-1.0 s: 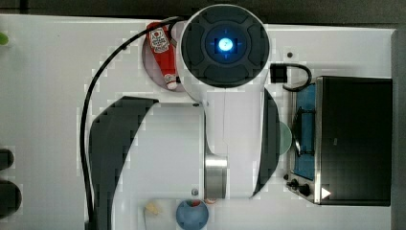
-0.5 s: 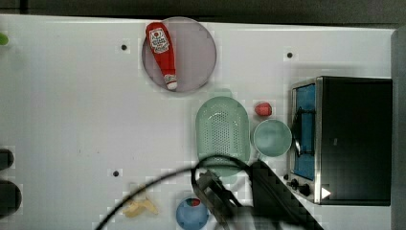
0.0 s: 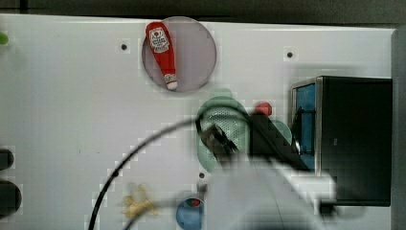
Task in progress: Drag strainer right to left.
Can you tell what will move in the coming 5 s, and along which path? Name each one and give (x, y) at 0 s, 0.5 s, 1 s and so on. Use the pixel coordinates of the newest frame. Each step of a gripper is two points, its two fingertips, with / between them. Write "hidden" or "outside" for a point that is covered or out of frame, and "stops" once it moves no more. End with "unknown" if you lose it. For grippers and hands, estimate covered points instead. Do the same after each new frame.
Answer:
green oval strainer: (223, 137) (223, 137) (223, 137) (222, 137) (209, 137) (190, 141) (156, 138) (138, 143) (125, 140) (109, 138) (98, 140)
gripper: (248, 174)/(217, 136) (216, 162)/(204, 135) (213, 150)/(209, 124) (206, 152)/(203, 126) (190, 153)/(188, 128) (170, 155)/(169, 130) (138, 154)/(137, 129) (119, 159)/(118, 133) (104, 154)/(104, 128) (92, 153)/(93, 127) (81, 153)/(83, 128)

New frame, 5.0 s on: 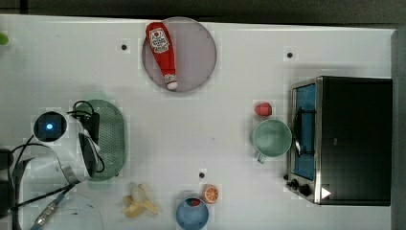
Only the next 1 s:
green oval strainer: (98, 140) (94, 140) (90, 140)
gripper: (82, 154)/(84, 128) (72, 156)/(72, 130) (96, 148)/(84, 121)

